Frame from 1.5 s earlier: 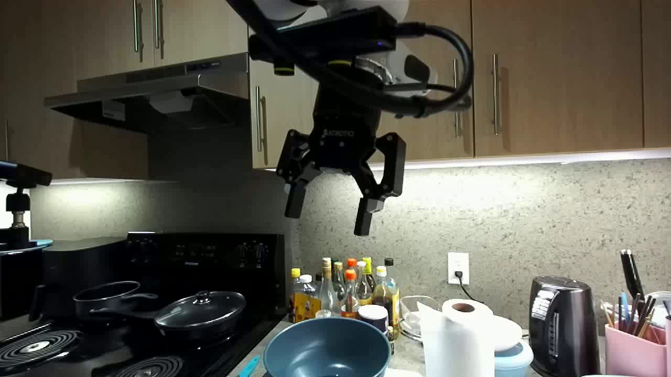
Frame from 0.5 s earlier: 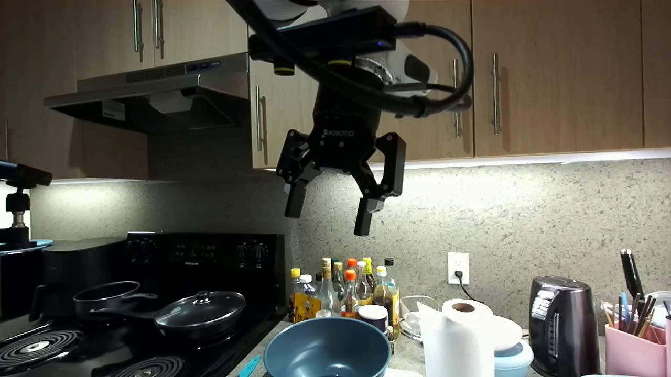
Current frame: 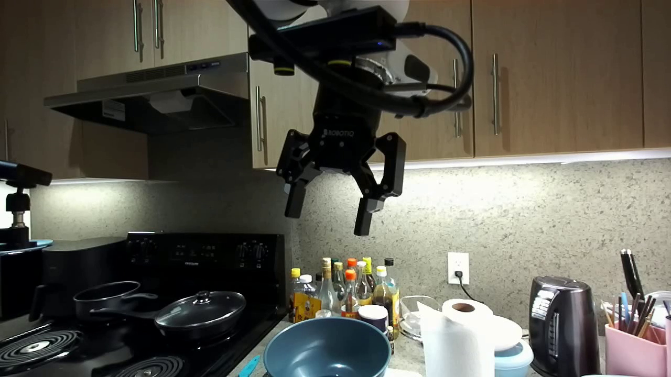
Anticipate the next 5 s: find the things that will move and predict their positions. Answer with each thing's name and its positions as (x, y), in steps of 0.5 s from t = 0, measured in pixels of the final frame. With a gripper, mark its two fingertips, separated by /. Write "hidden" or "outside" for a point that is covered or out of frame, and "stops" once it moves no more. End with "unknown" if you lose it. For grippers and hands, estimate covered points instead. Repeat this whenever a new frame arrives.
gripper: (359, 235)/(296, 219) (359, 235)/(296, 219) (359, 235)/(296, 219) (359, 235)/(296, 219) (359, 236)/(296, 220) (359, 242)/(296, 225) (359, 244)/(296, 227) (360, 246)/(296, 227) (375, 243)/(288, 209) (385, 228)/(285, 189) (406, 214)/(301, 178)

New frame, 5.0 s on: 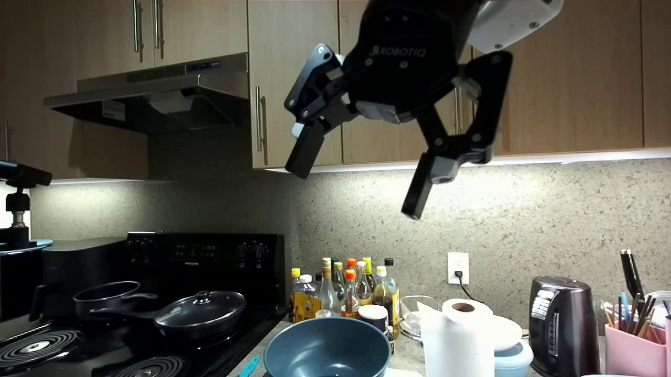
gripper: (406, 214)/(301, 178) (460, 190)/(348, 159) (488, 188)/(382, 156) (504, 189)/(403, 158) (537, 178)/(434, 150) (565, 170)/(460, 145) (562, 170)/(458, 145) (571, 180)/(467, 155) (577, 195)/(478, 169) (549, 184)/(458, 156) (544, 180)/(455, 153)

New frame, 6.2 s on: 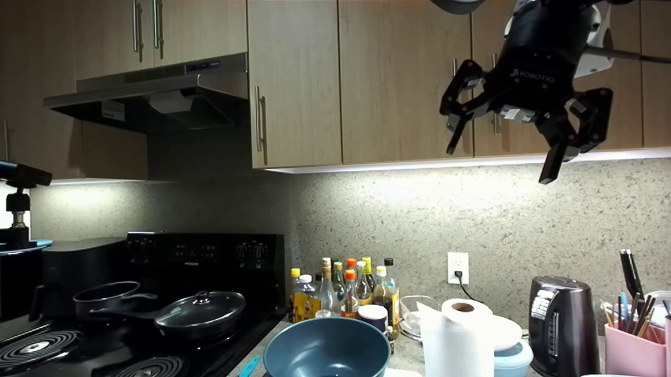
gripper: (544, 180)/(455, 153) (544, 180)/(455, 153) (544, 180)/(455, 153) (544, 180)/(455, 153) (544, 180)/(455, 153) (544, 180)/(455, 153) (544, 180)/(455, 153) (535, 186)/(451, 159) (516, 209)/(446, 183) (509, 238)/(446, 208) (505, 250)/(447, 218)

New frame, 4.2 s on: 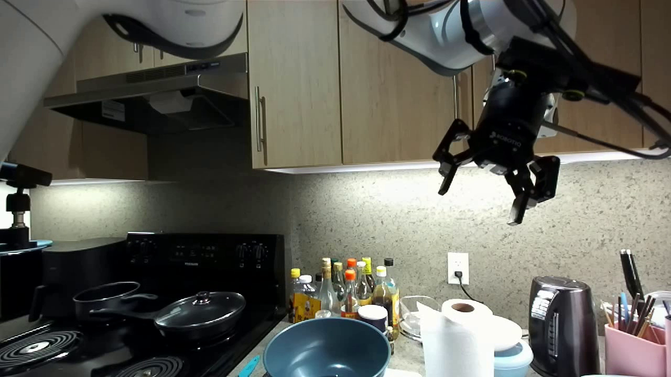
gripper: (512, 222)/(446, 194) (507, 245)/(447, 214) (500, 252)/(445, 219) (495, 264)/(443, 231) (497, 264)/(446, 231) (497, 265)/(445, 232) (526, 269)/(477, 251) (543, 261)/(495, 253) (539, 263)/(492, 254) (524, 272)/(480, 264) (514, 272)/(471, 263)

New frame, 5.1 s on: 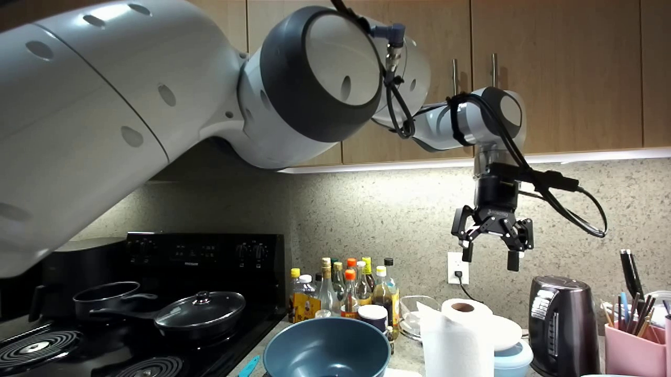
gripper: (512, 271)/(469, 263) (509, 275)/(465, 266) (508, 294)/(464, 283) (509, 307)/(465, 295) (509, 311)/(465, 299) (511, 320)/(466, 307) (512, 326)/(467, 312) (508, 328)/(464, 313) stops

